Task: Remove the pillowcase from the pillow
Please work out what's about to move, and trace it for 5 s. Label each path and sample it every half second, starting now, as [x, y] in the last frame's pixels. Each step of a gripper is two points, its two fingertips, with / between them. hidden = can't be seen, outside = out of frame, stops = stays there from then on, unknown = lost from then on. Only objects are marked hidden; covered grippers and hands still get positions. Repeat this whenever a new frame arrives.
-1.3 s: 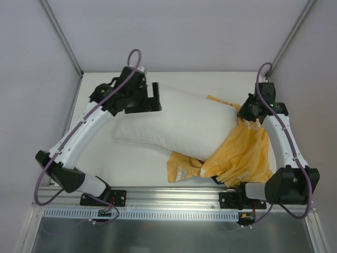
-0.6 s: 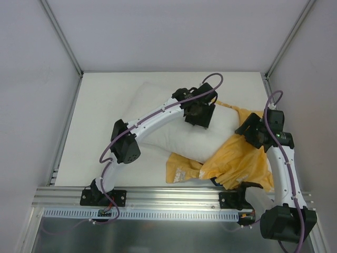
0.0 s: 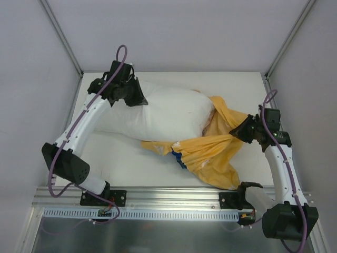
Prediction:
white pillow: [153, 112] [154, 123] [176, 128] [176, 128] [176, 129] [160, 116] [136, 132] [124, 130] [125, 121] [126, 117] [126, 117]
yellow pillowcase: [211, 147] [218, 149] [243, 147] [243, 145] [240, 144] [231, 137] [230, 134] [242, 128] [242, 129] stops
robot's left gripper: [146, 103]/[147, 103] [125, 101]/[126, 101] [138, 118]/[139, 118] [170, 122]/[190, 126] [193, 135]/[194, 136] [164, 113]/[165, 113] [135, 113]/[135, 113] [125, 118]/[125, 118] [121, 97]/[122, 97] [121, 100]/[138, 91] [129, 105]/[147, 102]
robot's right gripper: [231, 133]/[231, 133] [243, 128]/[243, 128] [239, 107]/[243, 111] [236, 125]/[254, 135] [226, 154]/[242, 163] [226, 158]/[226, 158] [240, 135]/[240, 135] [266, 98]/[266, 98] [257, 105]/[263, 112] [253, 102]/[269, 115] [264, 104]/[284, 116]

